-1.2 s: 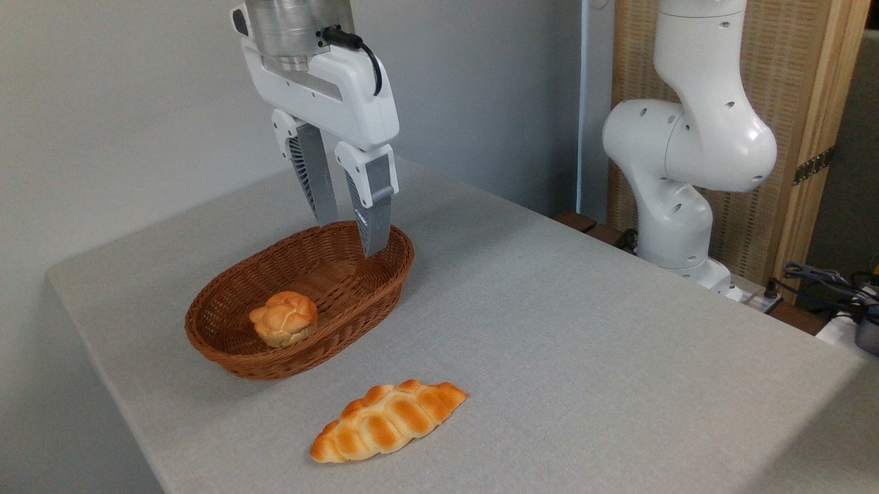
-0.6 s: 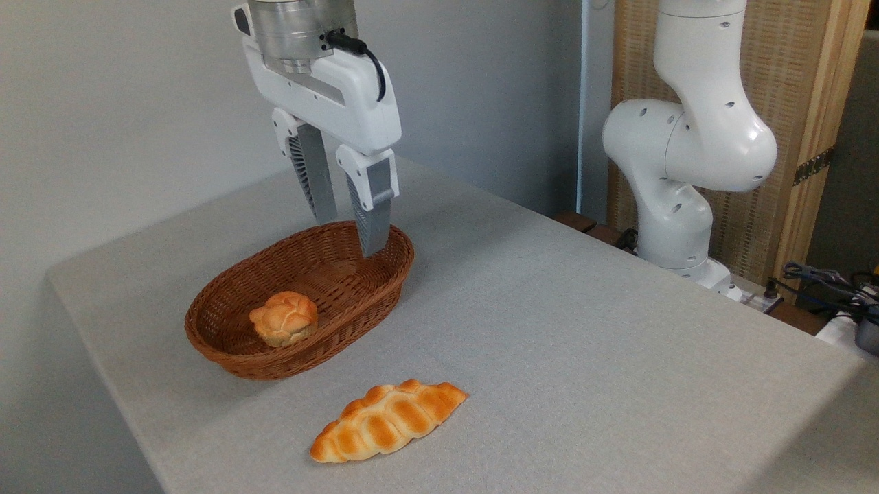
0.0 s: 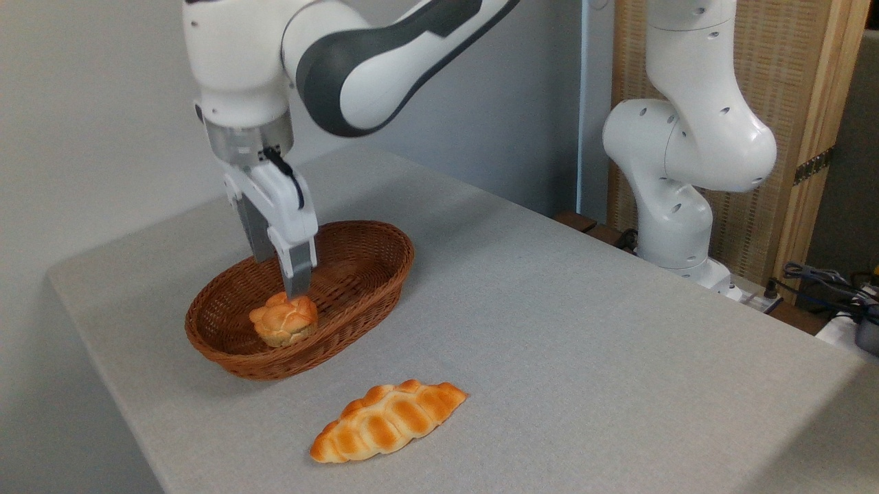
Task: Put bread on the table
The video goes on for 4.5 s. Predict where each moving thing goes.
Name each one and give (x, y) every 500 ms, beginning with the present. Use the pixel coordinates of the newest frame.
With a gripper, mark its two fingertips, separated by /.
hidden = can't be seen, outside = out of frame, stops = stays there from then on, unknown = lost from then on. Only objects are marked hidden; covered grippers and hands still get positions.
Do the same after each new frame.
round knotted bread roll: (284, 318) (284, 317) (287, 312) (313, 289) (396, 273) (449, 306) (459, 337) (464, 357) stops
white gripper with gray fingers: (264, 259)/(298, 295) (272, 287)/(296, 316) (281, 306)/(296, 330) (305, 283)/(321, 308) (389, 264)/(401, 290) (443, 293)/(449, 321) (428, 289)/(440, 324) (376, 245)/(408, 285) (326, 214)/(374, 247) (319, 211)/(364, 246)

